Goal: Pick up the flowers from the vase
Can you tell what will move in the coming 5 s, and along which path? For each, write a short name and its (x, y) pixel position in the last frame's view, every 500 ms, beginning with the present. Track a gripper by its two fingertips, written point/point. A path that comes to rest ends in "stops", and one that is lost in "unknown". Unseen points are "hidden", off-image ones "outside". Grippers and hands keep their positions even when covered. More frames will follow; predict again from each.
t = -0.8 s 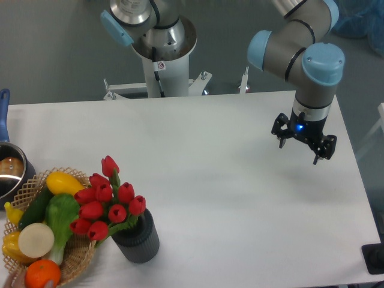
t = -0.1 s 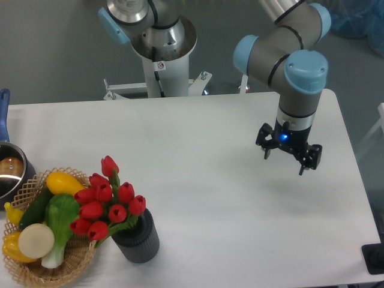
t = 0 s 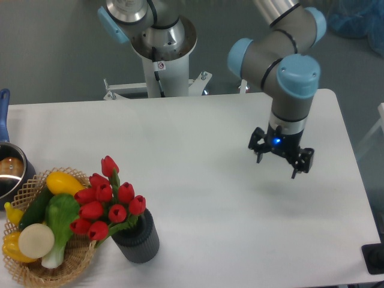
red tulip bouquet: (110, 207) (110, 207) (110, 207) (110, 207) (110, 207) (110, 207) (111, 208) (113, 207) (117, 204) (122, 200) (126, 192)
gripper: (297, 173)/(264, 159) (263, 190)/(232, 174) (226, 201)/(196, 181) (212, 191)/(182, 170) (174, 200)/(146, 173) (153, 219)/(128, 189) (147, 225)/(123, 194) (130, 225)/(114, 200) (126, 219)/(119, 208) (135, 213)/(128, 203) (142, 208)/(134, 197)

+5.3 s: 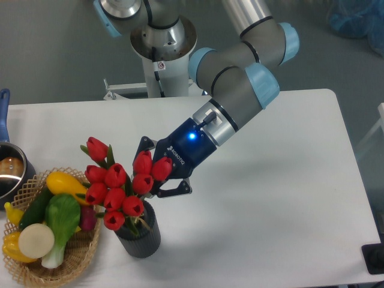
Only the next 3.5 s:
red tulip bouquet: (123, 187) (125, 182) (134, 175) (169, 163) (233, 158) (278, 164) (294, 180) (294, 198)
gripper: (133, 203)/(124, 192) (133, 197)/(124, 187) (142, 192)/(132, 180) (169, 186)/(158, 175) (241, 173)/(235, 169) (287, 170)/(281, 167) (307, 180)/(301, 178) (300, 193)/(295, 191)

